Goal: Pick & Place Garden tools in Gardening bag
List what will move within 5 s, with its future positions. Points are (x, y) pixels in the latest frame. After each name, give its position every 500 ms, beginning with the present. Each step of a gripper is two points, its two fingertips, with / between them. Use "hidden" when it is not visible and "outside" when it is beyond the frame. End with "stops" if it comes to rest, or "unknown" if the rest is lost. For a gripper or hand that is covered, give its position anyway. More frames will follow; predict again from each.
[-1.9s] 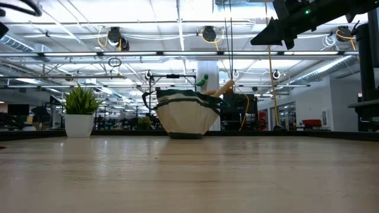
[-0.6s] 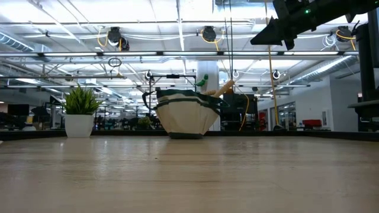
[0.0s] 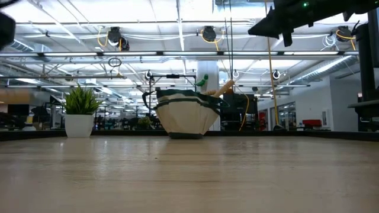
narrow wooden-handled trowel: hidden (89, 29) (131, 19) (173, 10) (196, 6) (205, 8) (205, 14) (205, 15) (204, 16) (202, 18) (204, 26)
robot's left gripper: outside (92, 37)/(97, 29) (169, 6)/outside (187, 9)/(187, 3) outside outside outside outside (212, 0)/outside (210, 7)/(210, 3) (209, 12)/(209, 8)
robot's right gripper: (250, 29)/(250, 29) outside (224, 6)/(224, 6) (225, 6)/(225, 6) (215, 9)/(217, 5) (208, 14)/(213, 5) (206, 15)/(211, 6) (205, 15)/(209, 6) (191, 17)/(195, 7) (194, 22)/(196, 17) (196, 27)/(198, 24)

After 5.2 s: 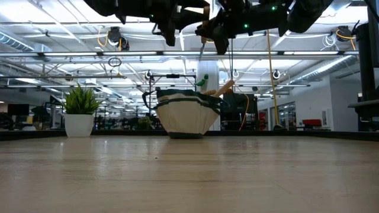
narrow wooden-handled trowel: (205, 31) (210, 42) (212, 45) (208, 49) (189, 62) (182, 72) (180, 80) (182, 85) (188, 89) stops
robot's left gripper: (208, 17)/(209, 6) (203, 25)/(204, 1) (194, 38)/(194, 15) (178, 43)/(178, 25) (153, 54)/(155, 38) (140, 52)/(142, 36) stops
robot's right gripper: (197, 29)/(198, 27) (204, 35)/(205, 34) (208, 38)/(209, 40) (208, 36)/(208, 38) (186, 48)/(187, 50) (177, 61)/(178, 63) (174, 69)/(176, 71) (175, 69)/(178, 71) (177, 64)/(182, 66) (178, 61)/(182, 64) (186, 37)/(189, 40)

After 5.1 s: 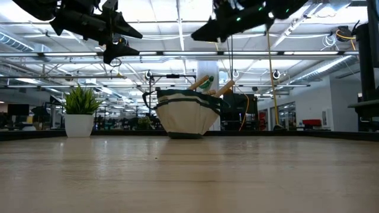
robot's left gripper: (140, 53)/(142, 37) (139, 55)/(142, 39) (136, 60)/(137, 45) stops
robot's right gripper: (191, 34)/(194, 36) (241, 32)/(239, 35) (316, 40)/(310, 48) outside outside outside outside outside outside outside outside

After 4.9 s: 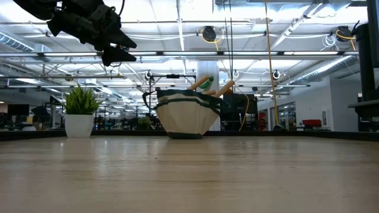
wide wooden-handled trowel: hidden hidden hidden hidden hidden hidden (203, 11) (194, 11) (180, 10) (173, 10) (170, 26)
robot's left gripper: (136, 60)/(136, 47) (136, 60)/(136, 47) (136, 60)/(136, 47) (136, 60)/(136, 46) (136, 60)/(136, 46) (136, 60)/(137, 46) (136, 60)/(139, 43) (149, 21)/(150, 2) (147, 27)/(151, 9) (146, 26)/(151, 10) (163, 30)/(169, 17)
robot's right gripper: outside outside outside outside (335, 135)/(326, 132) (196, 39)/(198, 42) (201, 7)/(202, 11) outside outside outside/(177, 1) (169, 19)/(169, 22)

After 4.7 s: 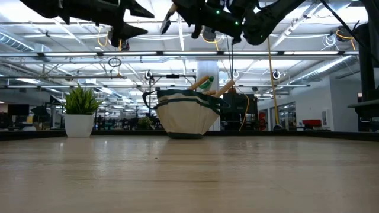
wide wooden-handled trowel: (172, 11) (169, 33) (167, 32) (164, 29) (163, 30) (163, 29) (159, 28) (152, 28) (151, 30) (155, 33) (155, 31)
robot's left gripper: (148, 30)/(154, 15) (165, 31)/(171, 18) (169, 37)/(176, 26) (173, 36)/(179, 25) (176, 32)/(177, 29) (176, 33)/(177, 29) (172, 32)/(173, 27) (165, 29)/(164, 24) (165, 29)/(165, 24) (171, 32)/(170, 27) (170, 27)/(169, 22)
robot's right gripper: outside/(175, 2) (168, 21)/(169, 24) (166, 18)/(167, 21) (163, 14)/(163, 17) (162, 16)/(162, 20) (161, 16)/(162, 22) (161, 15)/(163, 23) (163, 15)/(165, 27) (163, 9)/(165, 23) stops

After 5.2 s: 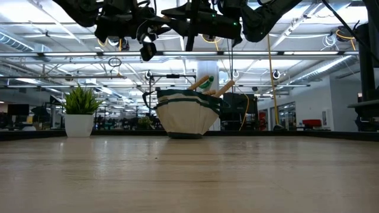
wide wooden-handled trowel: (155, 30) (155, 34) (163, 56) (177, 72) (181, 79) (180, 84) (181, 88) (181, 91) (182, 90) stops
robot's left gripper: (170, 27)/(169, 22) (170, 32)/(168, 24) (163, 53)/(163, 37) (155, 59)/(155, 42) (155, 59)/(156, 42) (159, 57)/(159, 40) (162, 57)/(162, 40) (163, 56)/(163, 38) stops
robot's right gripper: (163, 13)/(164, 19) (166, 18)/(166, 22) (172, 38)/(173, 41) (182, 51)/(184, 53) (184, 58)/(187, 59) (183, 64)/(186, 66) (183, 69)/(186, 71) (182, 70)/(186, 72) (181, 67)/(187, 70) (182, 64)/(190, 67) (185, 53)/(193, 56)

